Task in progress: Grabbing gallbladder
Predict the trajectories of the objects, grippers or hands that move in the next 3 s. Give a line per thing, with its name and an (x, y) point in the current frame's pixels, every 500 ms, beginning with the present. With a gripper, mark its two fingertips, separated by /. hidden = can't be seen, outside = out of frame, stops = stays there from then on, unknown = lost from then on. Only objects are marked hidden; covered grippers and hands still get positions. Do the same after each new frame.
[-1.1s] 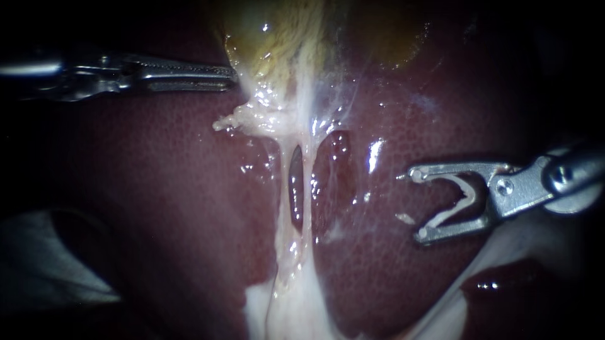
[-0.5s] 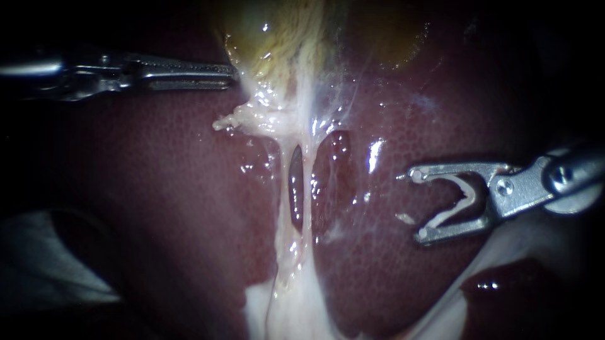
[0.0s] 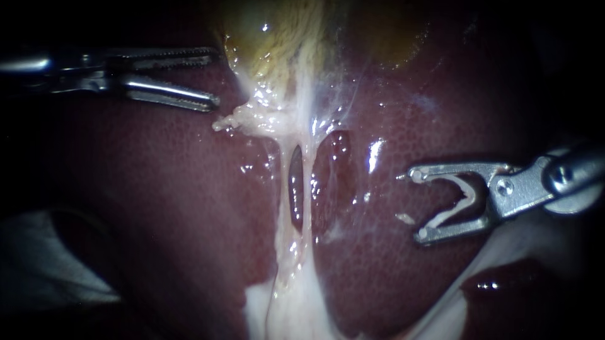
left gripper: (216, 54)/(218, 104) (230, 75)/(230, 132) (242, 93)/(240, 155) (251, 101)/(248, 150) (261, 121)/(260, 130) (247, 107)/(247, 117) (232, 92)/(231, 102)

